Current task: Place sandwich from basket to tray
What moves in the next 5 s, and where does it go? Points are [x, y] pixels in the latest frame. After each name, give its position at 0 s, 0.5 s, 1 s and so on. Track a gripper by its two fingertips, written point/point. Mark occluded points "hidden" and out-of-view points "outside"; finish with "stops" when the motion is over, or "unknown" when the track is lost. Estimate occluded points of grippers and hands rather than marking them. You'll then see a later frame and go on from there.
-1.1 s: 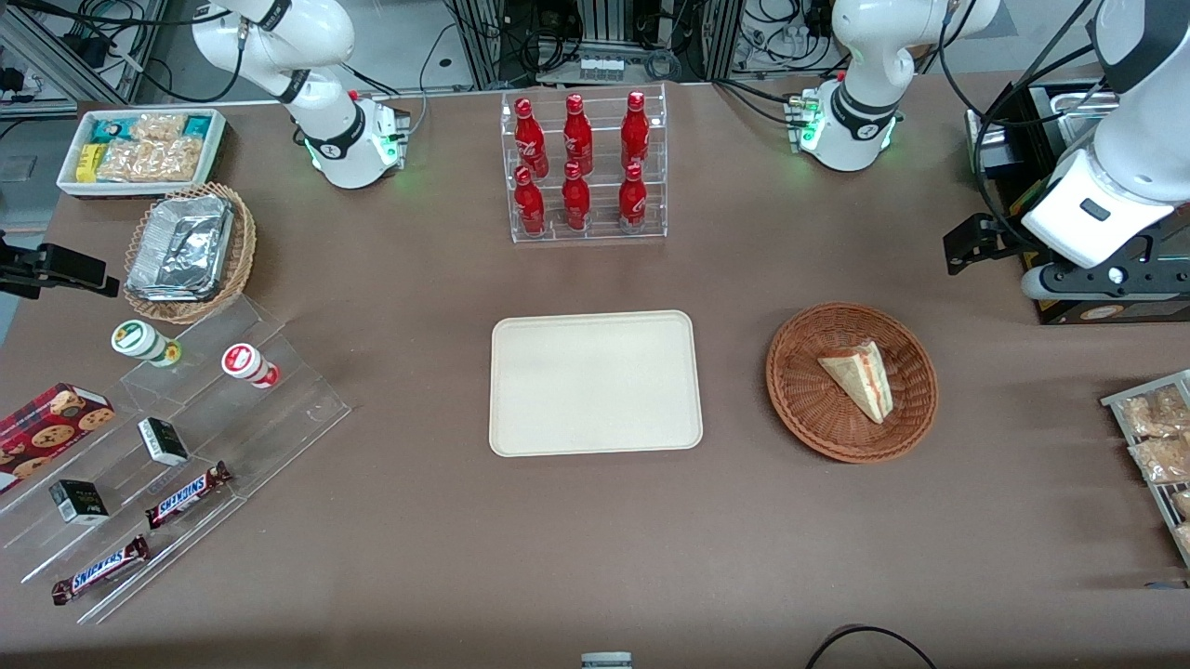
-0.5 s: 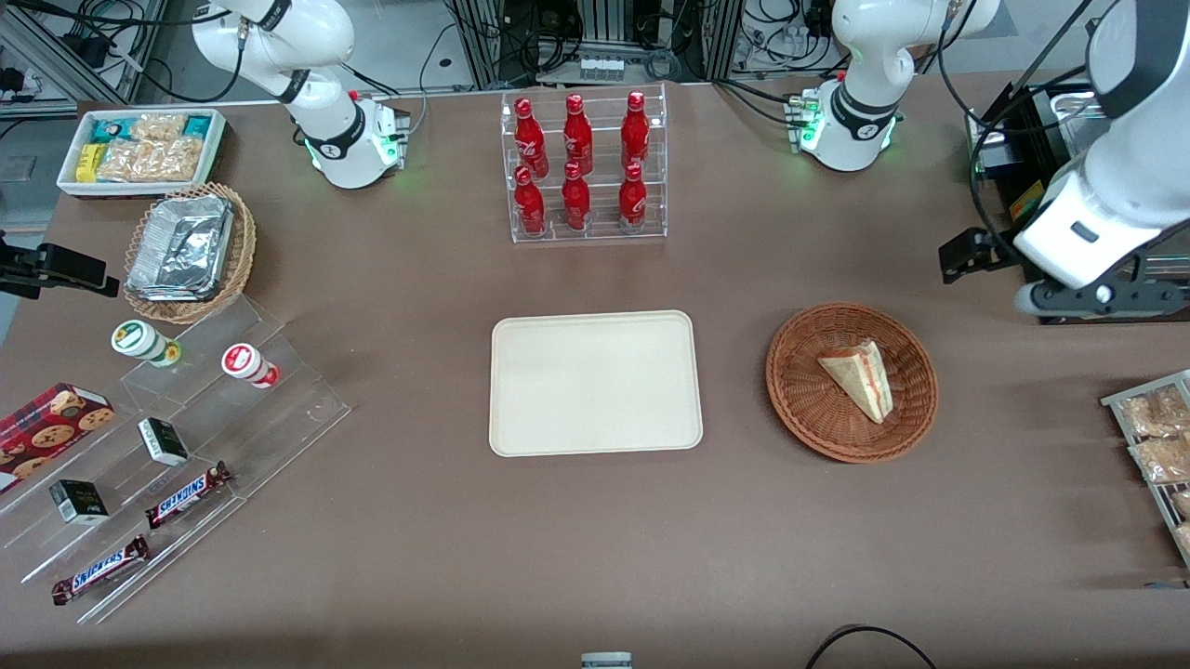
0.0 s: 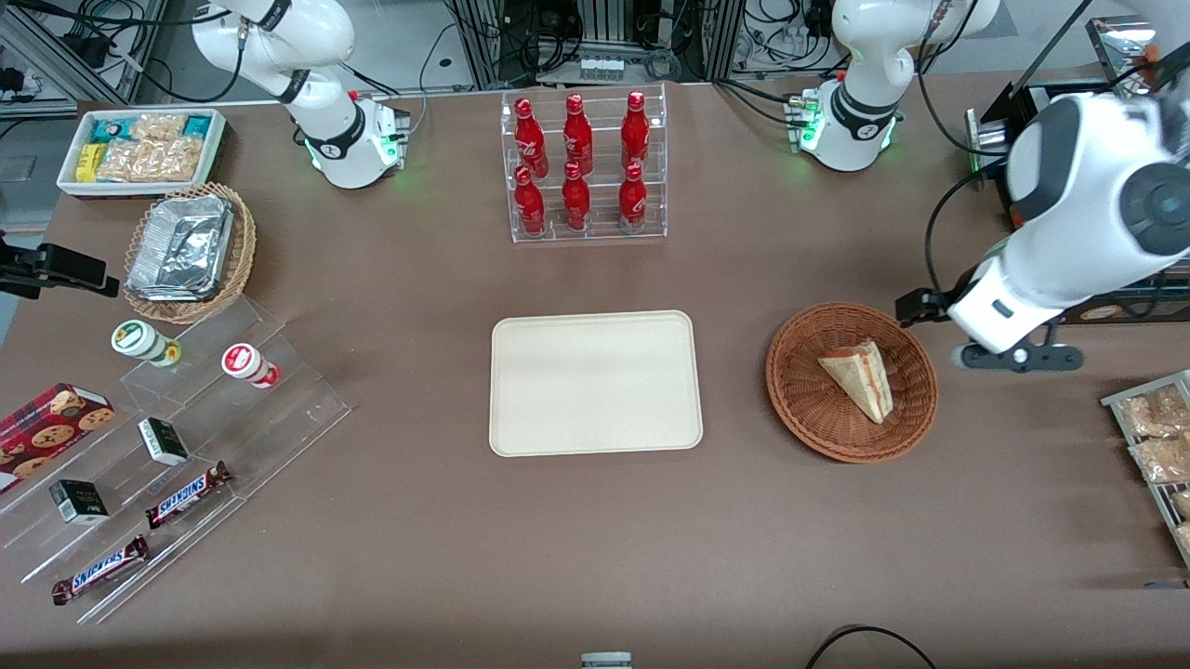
triangular sandwich: [859, 379] [859, 379] [859, 379] [859, 379] [859, 379] [859, 379] [859, 380] [829, 385] [725, 394] [644, 388] [607, 384]
gripper: [907, 321]/[972, 321] [870, 346]/[927, 347] [861, 366]/[911, 354] [861, 374]/[893, 342] [854, 378]/[881, 342] [846, 377]/[869, 347] [854, 362]/[866, 353] [831, 366]/[839, 361] [712, 363]/[721, 360] [634, 363]/[643, 361] [601, 360]/[609, 357]

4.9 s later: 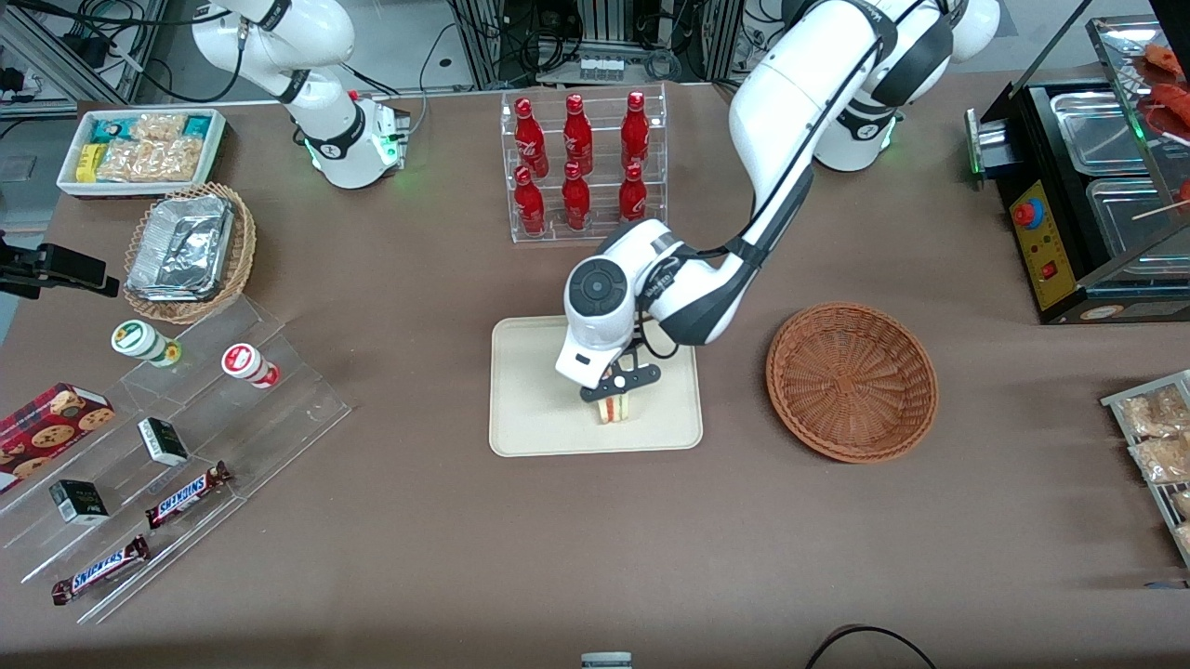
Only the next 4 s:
gripper: [605, 362]/[613, 360] [589, 354]/[597, 351] [587, 365]/[600, 360] [567, 372]/[611, 354] [582, 360]/[638, 342] [686, 369]/[748, 356] [812, 371]/[880, 364] [879, 332]/[950, 329] [956, 271]/[1031, 272]

